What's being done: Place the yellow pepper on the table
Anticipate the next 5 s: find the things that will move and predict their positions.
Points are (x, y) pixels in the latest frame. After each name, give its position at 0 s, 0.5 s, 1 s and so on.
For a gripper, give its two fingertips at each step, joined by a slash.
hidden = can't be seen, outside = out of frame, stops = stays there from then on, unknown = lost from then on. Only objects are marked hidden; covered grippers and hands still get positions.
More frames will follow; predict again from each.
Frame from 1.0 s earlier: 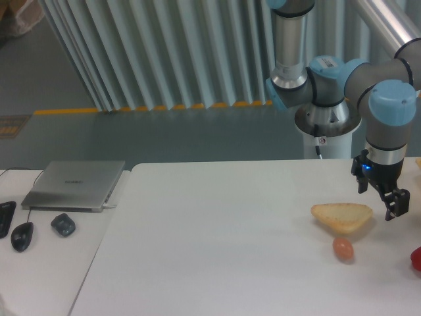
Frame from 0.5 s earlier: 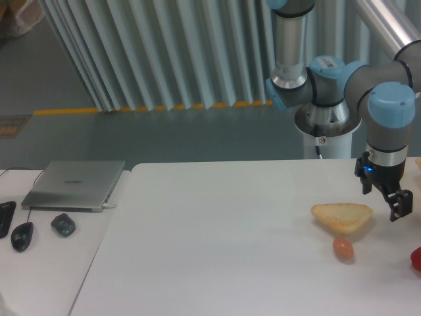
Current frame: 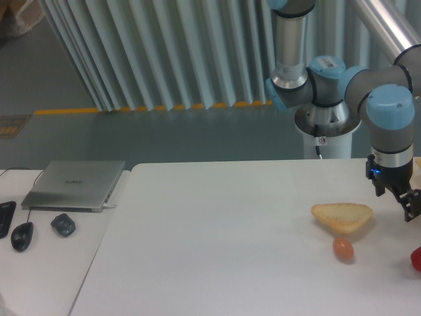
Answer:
gripper: (406, 223)/(379, 200) (420, 222)/(393, 199) outside outside outside outside outside outside outside outside outside

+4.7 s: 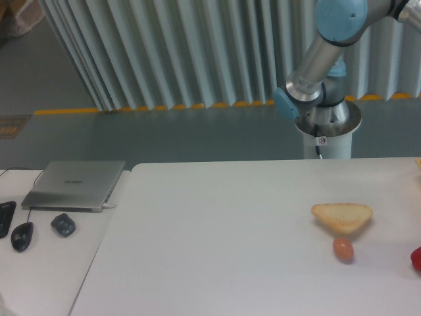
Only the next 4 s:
yellow bell pepper: hidden hidden hidden hidden (407, 217) (396, 223) (384, 229) (379, 233) (376, 238)
gripper: outside outside outside outside/(419, 201) (403, 228)/(391, 219) (393, 232)/(381, 222) (376, 242)/(364, 231) (386, 245)/(360, 221) (390, 244)/(364, 220)

